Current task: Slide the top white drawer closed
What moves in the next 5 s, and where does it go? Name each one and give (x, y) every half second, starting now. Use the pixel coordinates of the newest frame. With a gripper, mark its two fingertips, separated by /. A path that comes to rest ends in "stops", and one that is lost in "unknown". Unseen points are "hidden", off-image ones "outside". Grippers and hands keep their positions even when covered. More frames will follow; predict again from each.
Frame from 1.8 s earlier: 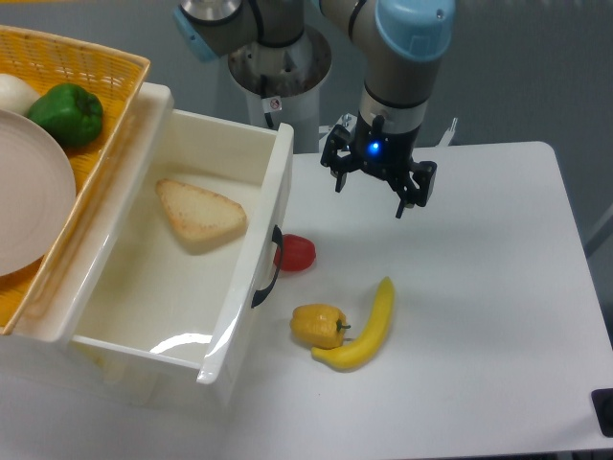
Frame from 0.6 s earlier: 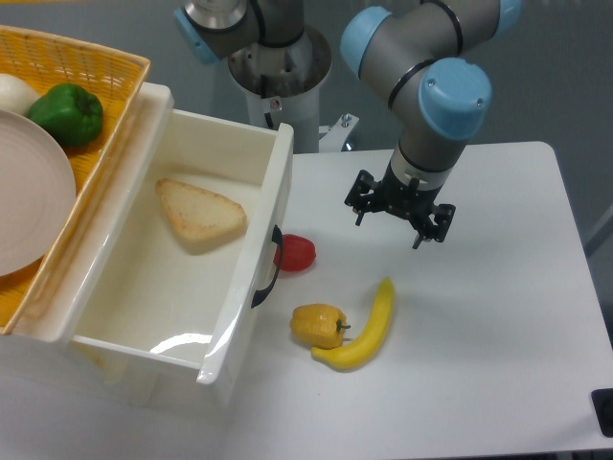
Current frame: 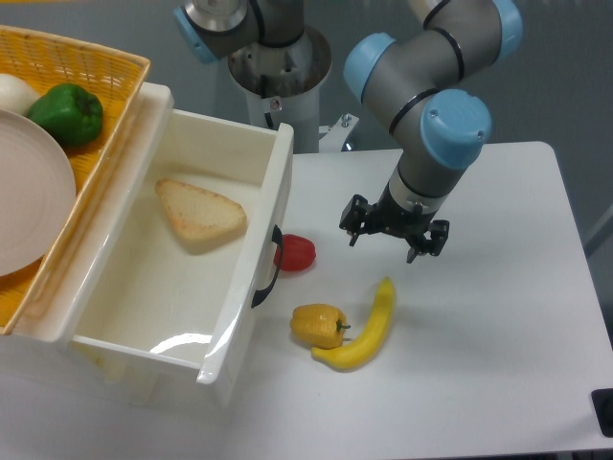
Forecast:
white drawer with black handle: (178, 249) (178, 249) (178, 249) (178, 249) (178, 249) (177, 249) (175, 248) (173, 247) (161, 246) (146, 242) (128, 238)
slice of bread: (199, 212) (199, 212) (199, 212) (199, 212) (199, 212) (198, 211) (197, 210) (195, 210) (186, 207) (173, 205) (156, 202)
gripper: (408, 255)/(356, 239) (389, 276)/(337, 264) (371, 293)/(320, 280) (357, 299)/(306, 285) (348, 303)/(299, 288) (338, 307)/(289, 291) (333, 306)/(284, 290) (331, 306)/(282, 289) (320, 307)/(271, 289) (305, 307)/(255, 288) (290, 308)/(241, 287)

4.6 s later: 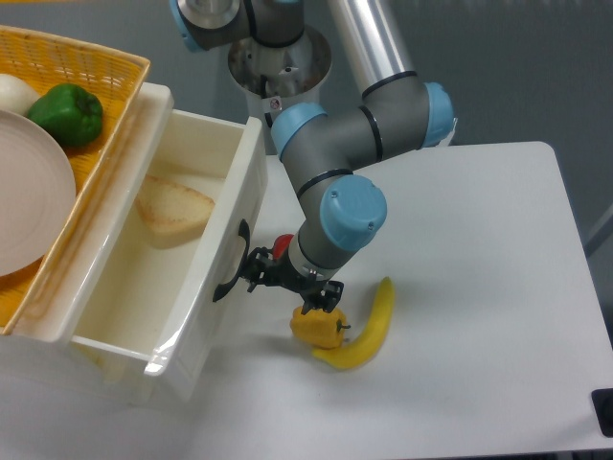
white drawer with black handle: (143, 241) (124, 237) (106, 233) (90, 230) (81, 228) (74, 226) stops
slice of bread: (170, 205) (152, 201) (134, 197) (121, 195) hidden hidden hidden hidden hidden hidden hidden
gripper: (303, 308)/(254, 288) (283, 309)/(235, 286) (265, 310)/(217, 285) (248, 310)/(201, 283) (240, 309)/(194, 280) (235, 308)/(188, 280) (234, 307)/(187, 278) (232, 308)/(186, 278) (241, 311)/(194, 281) (300, 309)/(253, 278) (347, 288)/(298, 260)

